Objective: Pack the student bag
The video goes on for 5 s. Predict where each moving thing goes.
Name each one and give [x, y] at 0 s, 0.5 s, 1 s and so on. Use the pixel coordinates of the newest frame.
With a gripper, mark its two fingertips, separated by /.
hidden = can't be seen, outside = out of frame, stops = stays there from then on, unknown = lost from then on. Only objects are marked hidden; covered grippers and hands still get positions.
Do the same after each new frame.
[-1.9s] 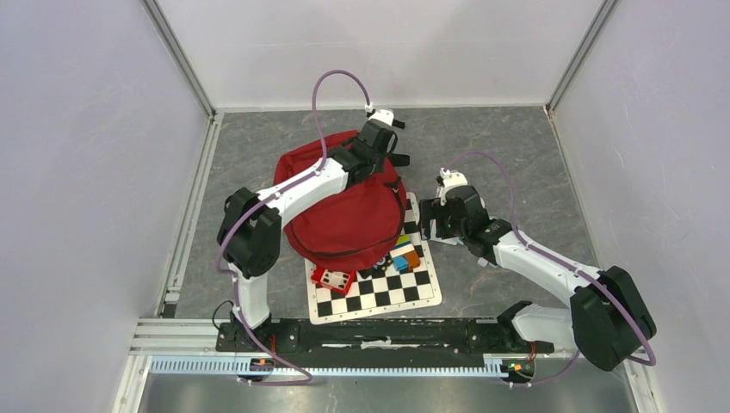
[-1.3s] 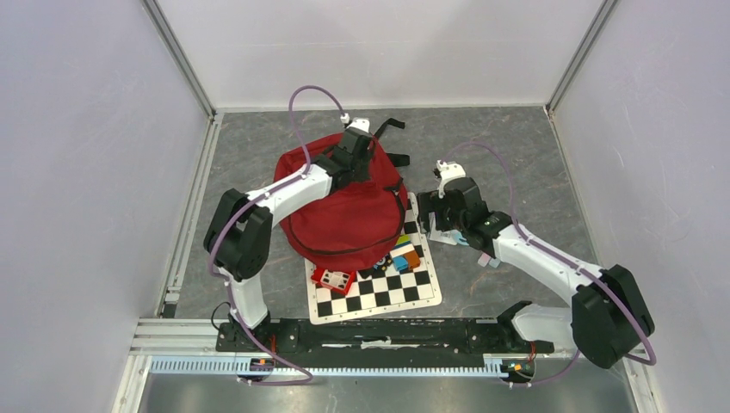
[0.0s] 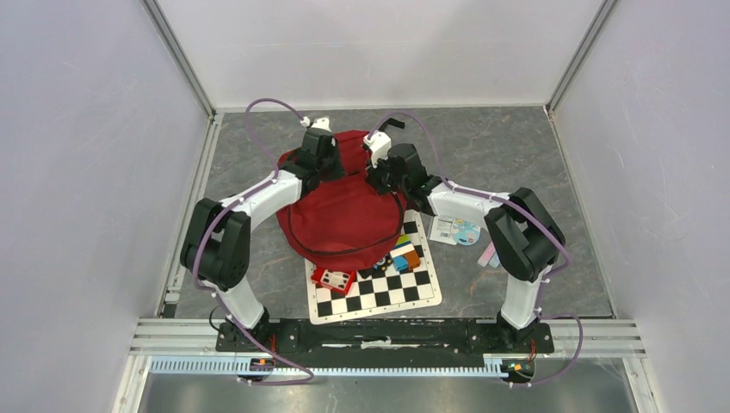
robot's left gripper: [341, 168]/[341, 168] [305, 177]/[305, 177] [295, 185]/[295, 185] [292, 179]/[312, 171] [325, 181]/[341, 177] [338, 204]/[347, 204] [327, 201]/[341, 201] [321, 195]/[341, 201] [329, 204]/[341, 208] [331, 208]/[339, 211] [326, 196]/[345, 202]
robot's right gripper: [368, 178]/[368, 178] [377, 181]/[377, 181] [377, 181]/[378, 180] [364, 168]/[387, 153] [351, 170]/[370, 159] [363, 193]/[378, 184] [368, 201]/[383, 191] [371, 202]/[385, 193] [369, 199]/[391, 188] [362, 192]/[386, 183] [366, 198]/[390, 190]

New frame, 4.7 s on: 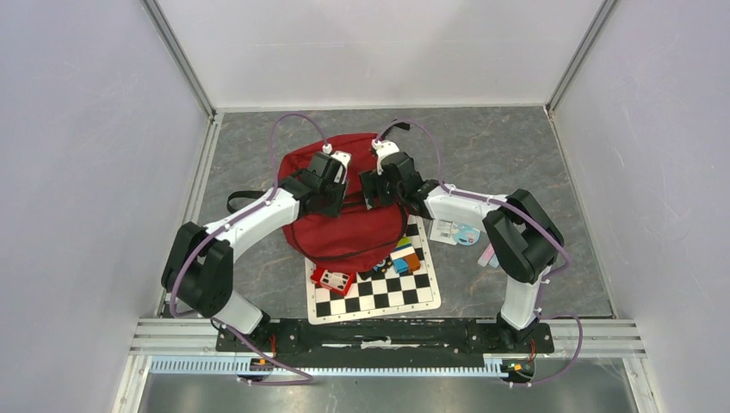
robot's left gripper: [330, 208]/[340, 211] [327, 187]/[349, 197] [336, 185]/[358, 200] [335, 178]/[353, 187] [341, 180]/[342, 180] [341, 167]/[341, 167] [343, 170]/[343, 170] [344, 170]/[344, 170] [312, 165]/[339, 177] [312, 167]/[339, 182] [330, 176]/[330, 176]
robot's right gripper: [365, 197]/[389, 188] [366, 198]/[390, 190] [366, 199]/[390, 192] [370, 197]/[394, 192] [368, 200]/[392, 193] [371, 195]/[395, 182] [358, 188]/[378, 168] [366, 175]/[385, 161] [361, 166]/[374, 156] stops

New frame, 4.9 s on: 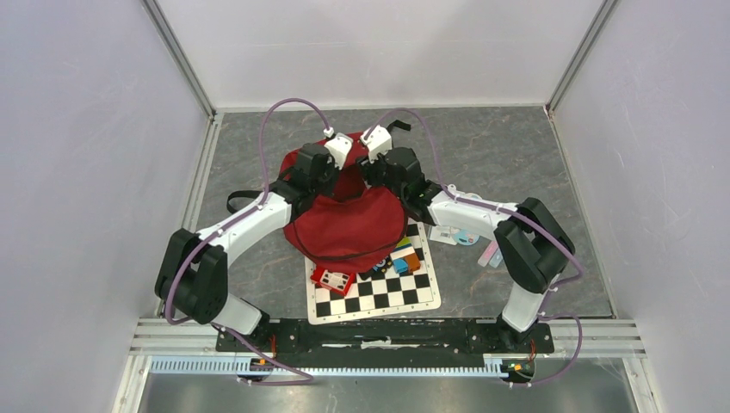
light blue blister pack: [468, 219] [468, 219] [468, 219] [468, 219] [468, 219] [465, 212] [437, 209] [377, 216] [365, 212] [357, 187] [353, 185]
robot's right gripper: [361, 165]/[376, 155] [396, 179]/[424, 165] [480, 226]/[511, 228] [476, 226]/[499, 229] [464, 210]/[481, 212] [468, 212]/[473, 213] [434, 200]/[439, 199] [371, 208]/[376, 207] [362, 206]/[367, 206] [361, 171]/[365, 173] [356, 169]/[377, 180]

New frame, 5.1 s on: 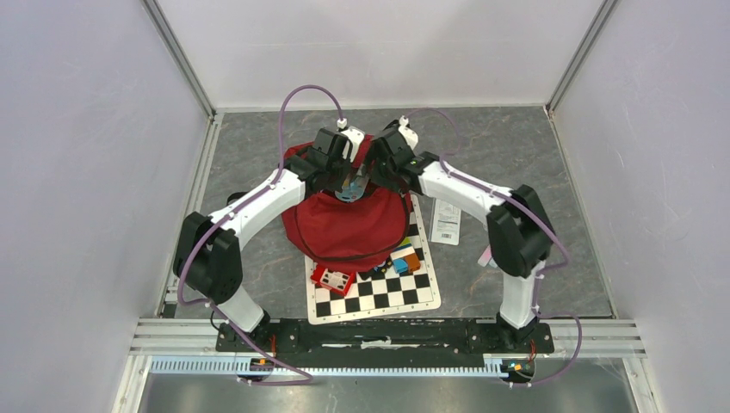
robot's right gripper: [361, 172]/[382, 181] [364, 184]/[375, 186] [357, 193]/[365, 194] [345, 185]/[349, 186] [346, 189]/[355, 189] [378, 193]/[407, 183] [427, 222]/[458, 217] [431, 237]/[461, 236] [433, 230]/[458, 232] [447, 232]/[453, 232] [452, 233]/[452, 233]

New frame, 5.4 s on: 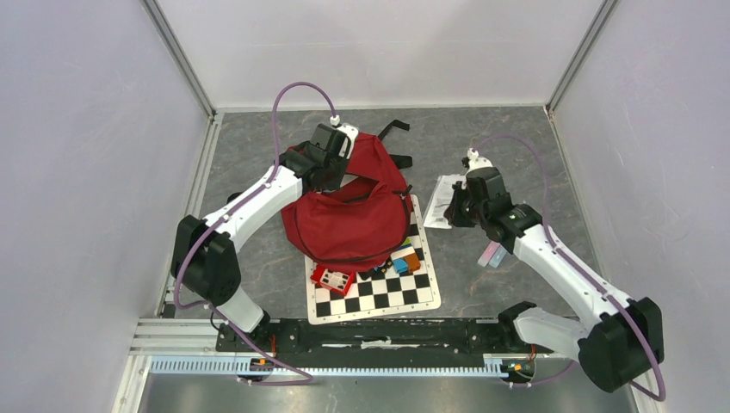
flat white packet: [445, 201] [437, 202] [428, 203] [420, 203] [412, 204] [404, 205] [395, 206] [387, 207] [379, 208] [371, 209] [370, 210]
robot's right gripper: [445, 214]/[445, 214] [389, 214]/[389, 214] [361, 217]/[361, 217] [357, 201]/[357, 201] [357, 202]/[357, 202] [361, 184]/[361, 184] [347, 163]/[347, 163] [350, 196]/[350, 196] [352, 194]/[369, 196] [362, 206]/[388, 198] [367, 207]/[377, 205]

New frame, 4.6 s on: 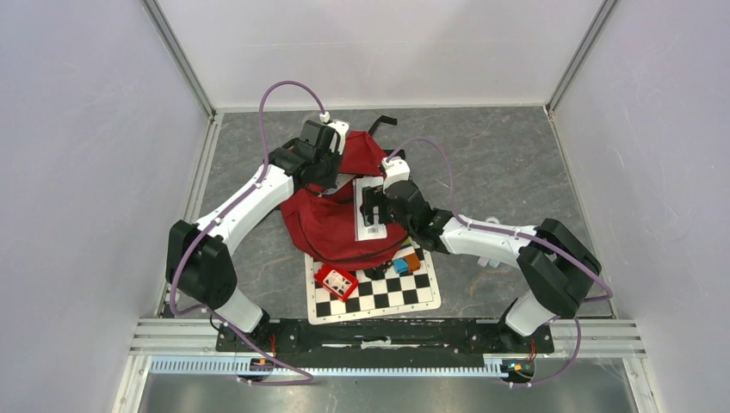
flat white packet: [370, 209] [370, 210] [367, 209] [356, 200] [344, 190] [339, 186] stops
robot's right gripper: [363, 207]/[389, 199] [368, 206]/[373, 205] [365, 207]/[365, 207] [350, 201]/[350, 201] [351, 178]/[351, 178] [352, 170]/[352, 170] [346, 159]/[350, 169] [360, 159]/[367, 173] [388, 168]/[407, 176] [458, 223]/[478, 229] [478, 242]/[497, 250]

